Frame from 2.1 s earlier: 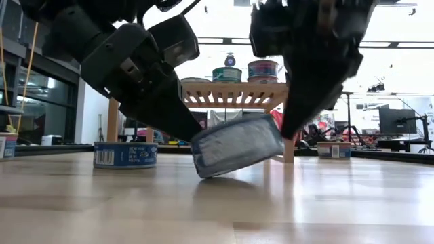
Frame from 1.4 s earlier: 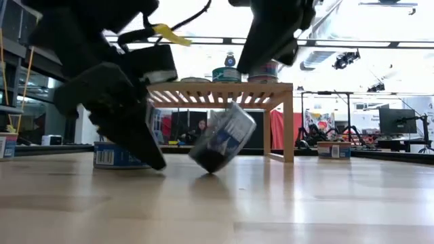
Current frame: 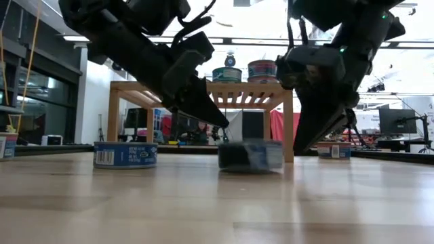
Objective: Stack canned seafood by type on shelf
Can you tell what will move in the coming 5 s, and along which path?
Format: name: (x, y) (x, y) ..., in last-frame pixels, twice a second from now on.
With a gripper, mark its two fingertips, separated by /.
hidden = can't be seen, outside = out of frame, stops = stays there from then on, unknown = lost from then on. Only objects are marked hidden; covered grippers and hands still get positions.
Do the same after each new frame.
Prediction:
blue tuna can: (250, 157) (249, 159) (250, 157) (226, 138) (224, 138) (224, 138) (224, 138) (216, 129) (190, 89) (165, 43) (165, 73)
blue tuna can: (125, 155) (125, 155) (125, 155) (113, 155) stops
robot's left gripper: (227, 126)/(227, 126) (225, 138)/(225, 138) (225, 148)/(225, 148) (210, 163)/(211, 163) (191, 149)/(191, 149) (185, 36)/(185, 36) outside outside outside outside outside
robot's right gripper: (297, 152)/(297, 152) (293, 156)/(293, 156) (280, 148)/(280, 148) (245, 107)/(245, 107) (241, 67)/(242, 68) (245, 59)/(233, 75) (249, 101)/(225, 107) (238, 127)/(219, 128) (184, 54)/(182, 58) (162, 25)/(165, 22) (163, 72)/(165, 65)

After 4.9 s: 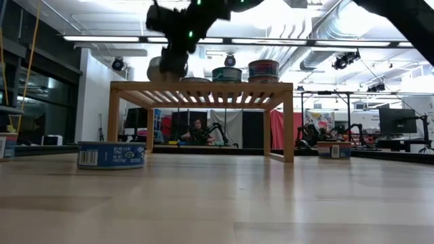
blue tuna can: (167, 73) (160, 75) (161, 79) (161, 79) (161, 79) (161, 80) (163, 83) stops
blue tuna can: (111, 155) (111, 155) (111, 155) (111, 155) (111, 155) (111, 155) (111, 155) (111, 155) (123, 156) (138, 157) (149, 157)
robot's left gripper: outside outside outside (150, 30)/(150, 30) (159, 59)/(159, 59) (162, 80)/(162, 80) (162, 81)/(162, 81) (145, 57)/(145, 57) (113, 88)/(113, 88) (114, 150)/(114, 150) (191, 139)/(191, 139)
robot's right gripper: (163, 66)/(165, 60) (157, 74)/(162, 62) (160, 62)/(168, 57) (209, 39)/(211, 40) outside outside outside outside (249, 85)/(249, 85) (258, 113)/(258, 113) (326, 122)/(326, 122)

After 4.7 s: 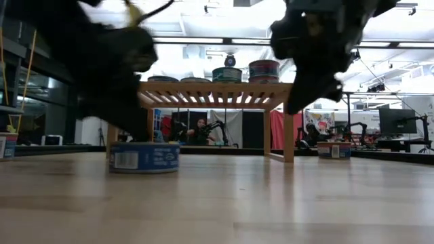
blue tuna can: (144, 157) (151, 158) (156, 156) (154, 148) (152, 140) (155, 136) (166, 138) (169, 138) (166, 138) (164, 137) (148, 87)
robot's left gripper: (148, 142)/(148, 142) (196, 90)/(196, 90) (139, 115)/(139, 115) (127, 140)/(127, 140) (130, 150)/(130, 150) (139, 147)/(139, 147) (112, 110)/(112, 110) (102, 46)/(102, 46) outside outside outside
robot's right gripper: (287, 114)/(287, 114) (328, 133)/(328, 133) (237, 148)/(237, 148) (200, 163)/(200, 163) (197, 141)/(197, 141) (184, 109)/(184, 109) (182, 30)/(182, 30) (182, 59)/(171, 65) (184, 110)/(162, 104) (181, 130)/(156, 121) (165, 102)/(158, 99)

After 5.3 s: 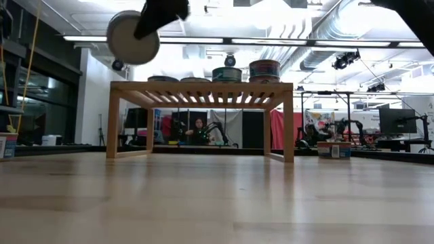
blue tuna can: (133, 37) (163, 48) (159, 65) (163, 67) (167, 70) (165, 70) stops
robot's right gripper: (139, 37)/(140, 33) (163, 44)/(167, 40) (162, 65)/(165, 59) (167, 67)/(171, 62) (167, 69)/(173, 64) (159, 71)/(169, 63) (162, 76)/(172, 68) (164, 39)/(174, 44) (270, 56)/(252, 92) (335, 10)/(329, 74) outside/(341, 36)

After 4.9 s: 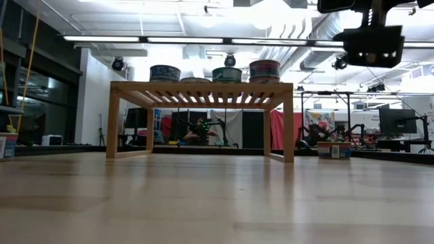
blue tuna can: hidden (14, 161) (174, 159) (174, 159) (174, 159) (168, 151) (162, 143) (152, 137) stops
robot's left gripper: outside (6, 159)/(6, 159) (198, 85)/(198, 85) (160, 98)/(160, 98) (152, 142)/(152, 142) (149, 148)/(149, 148) (143, 151)/(143, 151) (138, 155)/(138, 155) (89, 102)/(89, 102) (90, 43)/(90, 43) (90, 56)/(90, 56)
robot's right gripper: outside/(335, 40) outside/(342, 23) outside/(302, 33) (250, 95)/(251, 97) (222, 146)/(222, 146) (220, 158)/(220, 158) (195, 131)/(195, 131) (174, 110)/(174, 110) (169, 60)/(169, 60) (130, 54)/(151, 76) (144, 88)/(174, 106)

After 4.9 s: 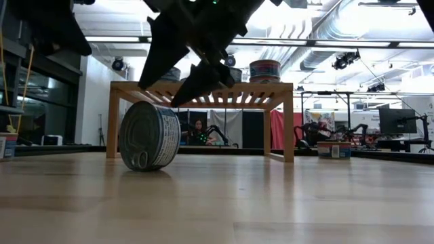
blue tuna can: (150, 136) (150, 136) (137, 58) (155, 31) (168, 47) (165, 56) (165, 57) stops
robot's left gripper: (90, 53)/(90, 53) (92, 59)/(92, 59) (93, 30)/(93, 30) outside outside outside stops
robot's right gripper: (144, 88)/(173, 106) (140, 136)/(173, 148) (131, 78)/(141, 86) (153, 12)/(159, 20) (164, 41)/(168, 49) (165, 50)/(172, 62) (163, 50)/(171, 63) (165, 53)/(178, 69) (159, 46)/(176, 68) (158, 44)/(175, 67) (162, 40)/(181, 61)

